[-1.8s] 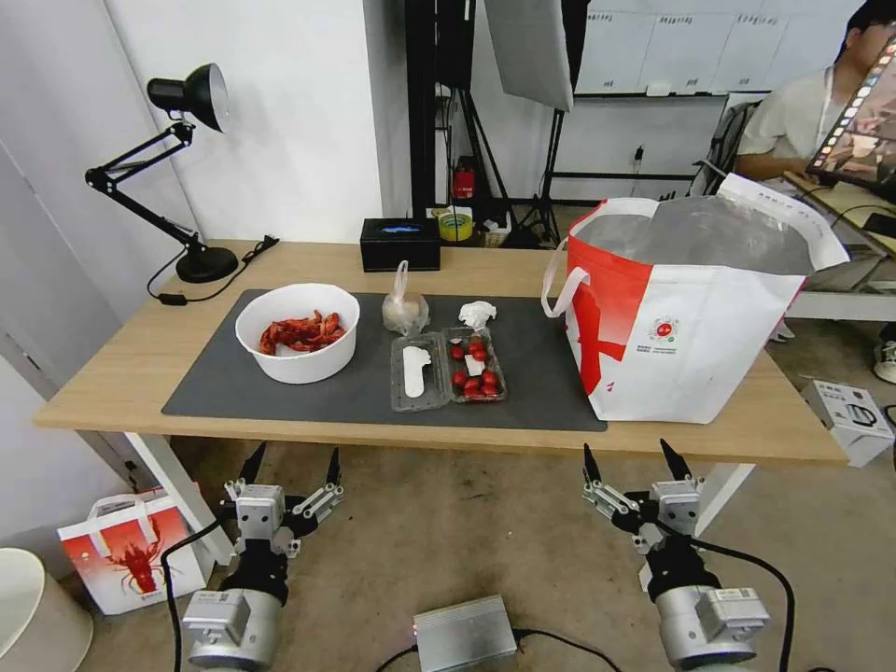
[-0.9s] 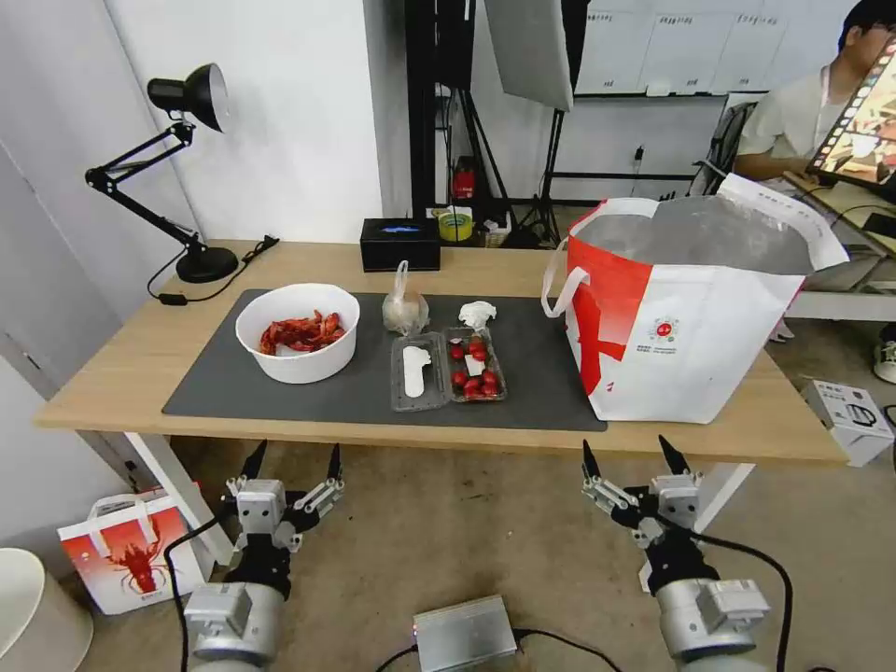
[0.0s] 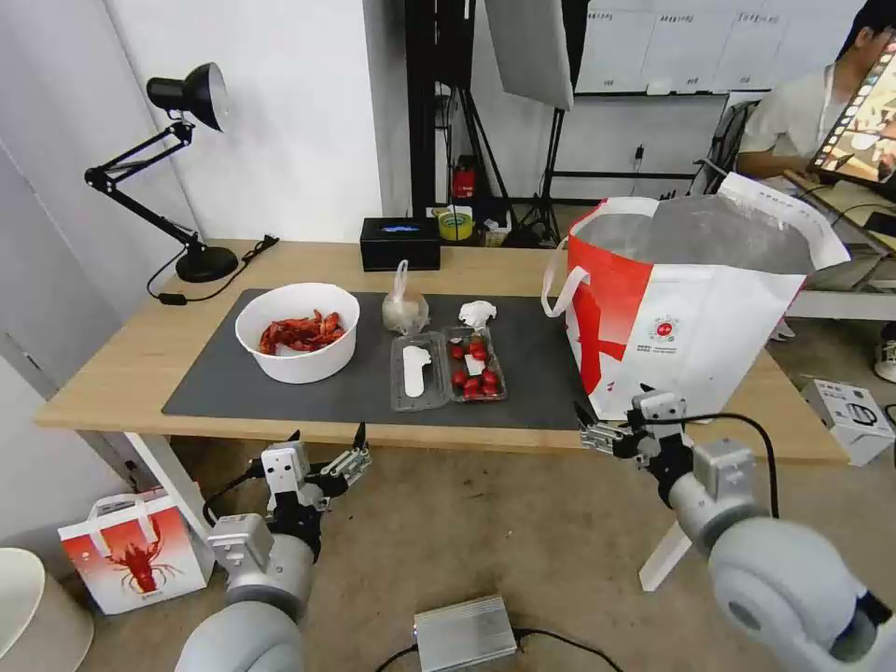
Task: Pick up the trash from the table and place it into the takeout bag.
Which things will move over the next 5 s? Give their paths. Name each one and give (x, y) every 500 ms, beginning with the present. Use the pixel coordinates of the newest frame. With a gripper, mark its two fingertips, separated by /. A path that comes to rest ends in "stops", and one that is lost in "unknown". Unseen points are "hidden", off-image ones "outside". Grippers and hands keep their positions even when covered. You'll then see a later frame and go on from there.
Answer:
robot's left gripper: (296, 435)/(364, 425) (310, 448)/(370, 427) (350, 449)/(391, 409) (382, 431)/(405, 378) (385, 426)/(401, 368) (395, 418)/(411, 361) (419, 421)/(441, 368) (433, 421)/(458, 369) stops
robot's right gripper: (643, 389)/(577, 407) (629, 382)/(565, 404) (626, 384)/(562, 407) (621, 379)/(558, 402) (613, 379)/(550, 402) (612, 381)/(550, 404) (619, 378)/(556, 400) stops

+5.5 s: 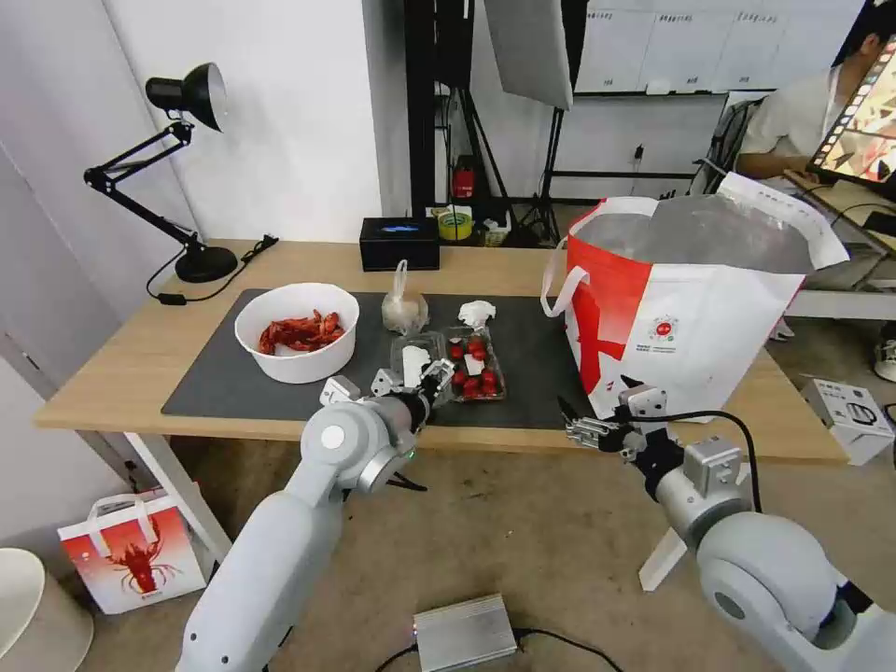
clear plastic box of cherry tomatoes: (448, 368) (447, 367) (447, 365) (448, 365) (448, 364) (448, 363) (447, 363) (449, 357) (460, 356) (470, 356) (473, 357)
robot's left gripper: (432, 413)/(458, 365) (427, 410)/(451, 363) (419, 412)/(441, 364) (421, 411)/(443, 362) (417, 405)/(437, 356) (425, 402)/(444, 352) (413, 400)/(430, 350) (412, 384)/(427, 333) (419, 377)/(434, 326) (437, 364)/(455, 314) (436, 365)/(456, 315)

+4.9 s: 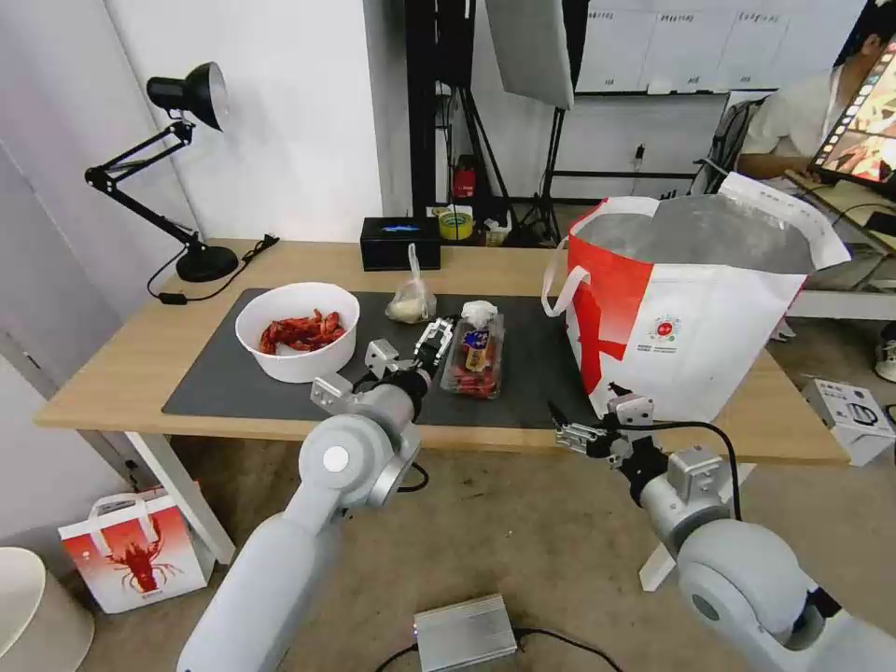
robot's left gripper: (437, 365)/(457, 316) (446, 339)/(473, 299) (472, 329)/(491, 328) (481, 335)/(481, 335) (475, 350)/(476, 350) (476, 362)/(477, 362) (478, 372)/(478, 372) (498, 368)/(498, 368) (489, 364)/(490, 364) stops
robot's right gripper: (613, 388)/(551, 406) (616, 383)/(553, 401) (617, 381)/(554, 398) (617, 381)/(554, 398) (613, 387)/(551, 399) (596, 391)/(542, 384) (588, 355)/(547, 327) (596, 361)/(555, 328) (586, 360)/(546, 325) (570, 353)/(531, 317) (559, 339)/(520, 303)

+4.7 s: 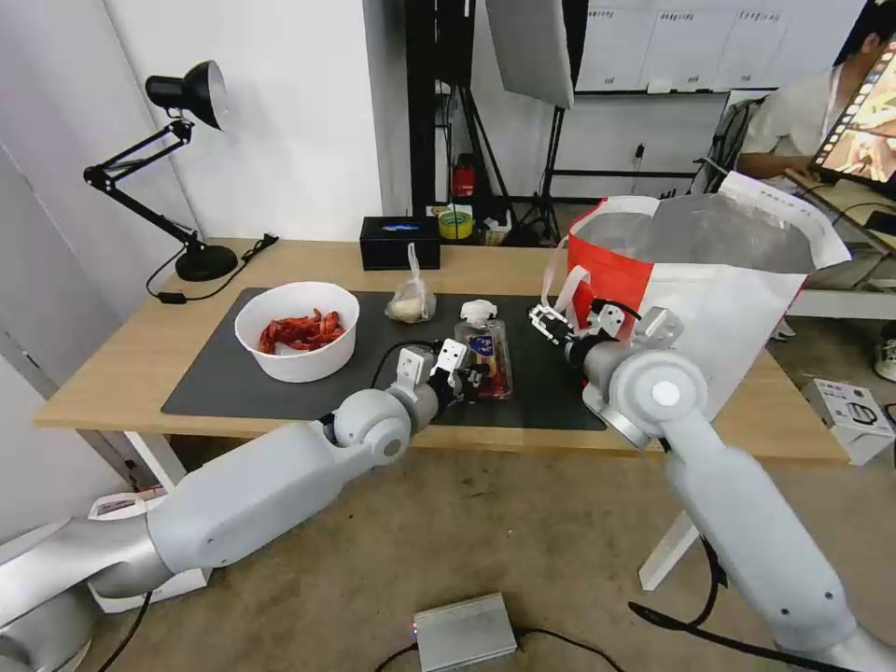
robot's right gripper: (567, 347)/(528, 311) (552, 342)/(512, 308) (543, 347)/(503, 315) (533, 348)/(494, 317) (526, 345)/(487, 314) (523, 350)/(482, 321) (518, 351)/(478, 321) (513, 353)/(474, 323) (508, 354)/(470, 324) (505, 353)/(468, 323) (500, 354)/(466, 326)

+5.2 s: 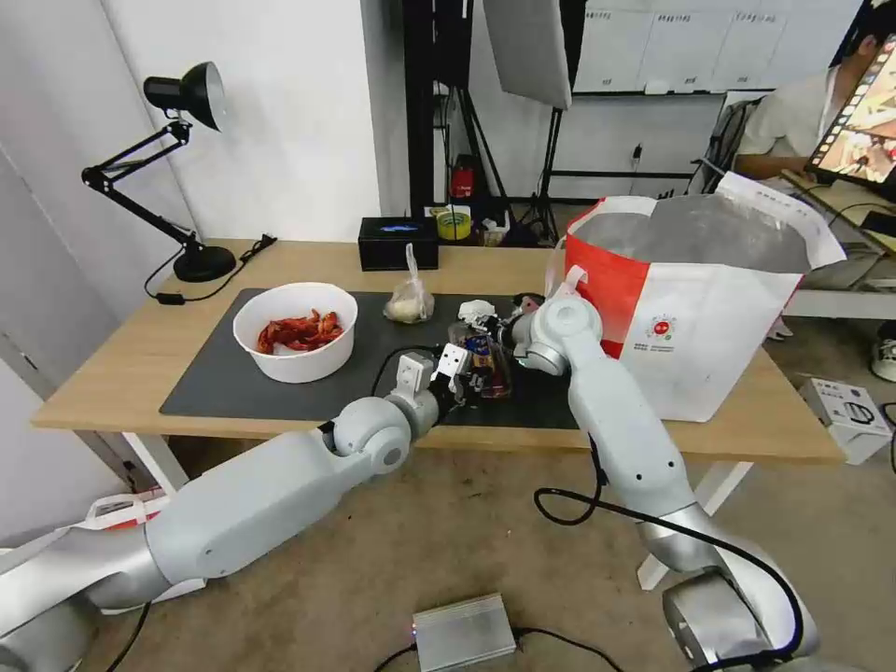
clear plastic box of cherry tomatoes: (480, 360) (476, 358) (473, 360) (472, 360) (471, 360) (467, 336) (469, 303) (471, 270) (508, 228) (554, 184) (619, 165)
robot's left gripper: (490, 369)/(491, 369) (489, 366)/(490, 366) (477, 350)/(497, 358) (436, 320)/(485, 337) (402, 320)/(453, 333) (374, 326)/(427, 337) (327, 337)/(382, 344) (306, 348)/(362, 353) (291, 350)/(349, 353) (295, 356)/(353, 357) (307, 372)/(364, 374)
robot's right gripper: (497, 351)/(472, 330) (489, 346)/(482, 341) (490, 346)/(489, 346) (490, 345)/(489, 345) (483, 336)/(483, 336) (479, 320)/(479, 320) (467, 277)/(466, 276) (477, 250)/(477, 249) (503, 179)/(502, 179) (564, 140)/(563, 140) (638, 130)/(637, 129)

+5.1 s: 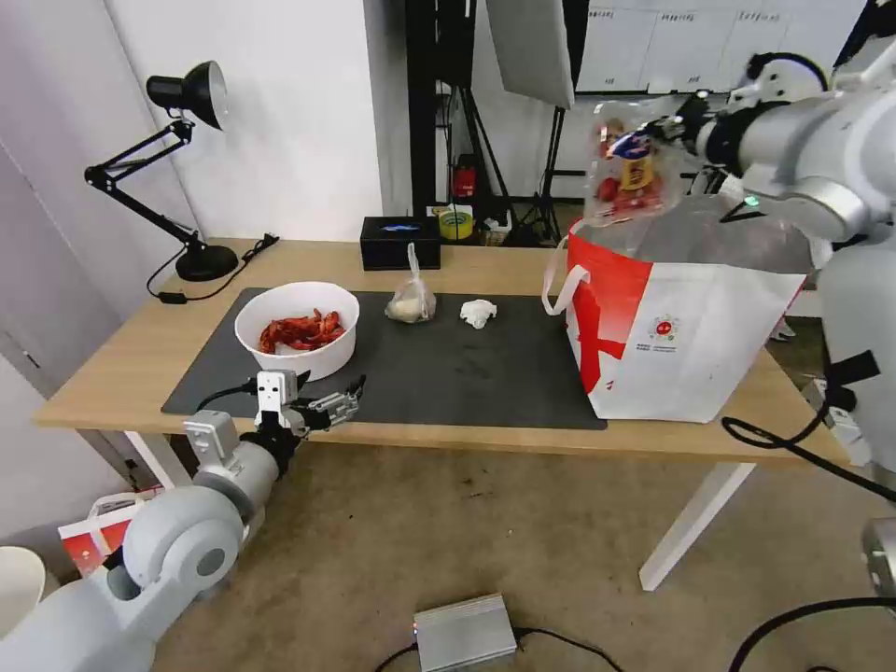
clear plastic box of cherry tomatoes: (633, 162) (686, 162) (699, 178) (693, 188) (683, 206) (678, 233) hidden hidden hidden hidden hidden
robot's left gripper: (307, 375)/(365, 378) (310, 378)/(368, 382) (317, 381)/(374, 385) (315, 378)/(373, 382) (319, 381)/(377, 385) (323, 382)/(381, 387) (321, 379)/(378, 384) (316, 375)/(374, 379) (319, 372)/(377, 377) (304, 376)/(365, 383) (264, 396)/(329, 399)
robot's right gripper: (659, 127)/(659, 126) (712, 131)/(711, 130) (724, 149)/(724, 148) (719, 163)/(718, 163) (711, 184)/(710, 183) (708, 205)/(707, 203) (717, 219)/(697, 188) (720, 190)/(688, 139) (704, 180)/(640, 180) (651, 253)/(586, 269) (625, 346)/(564, 367)

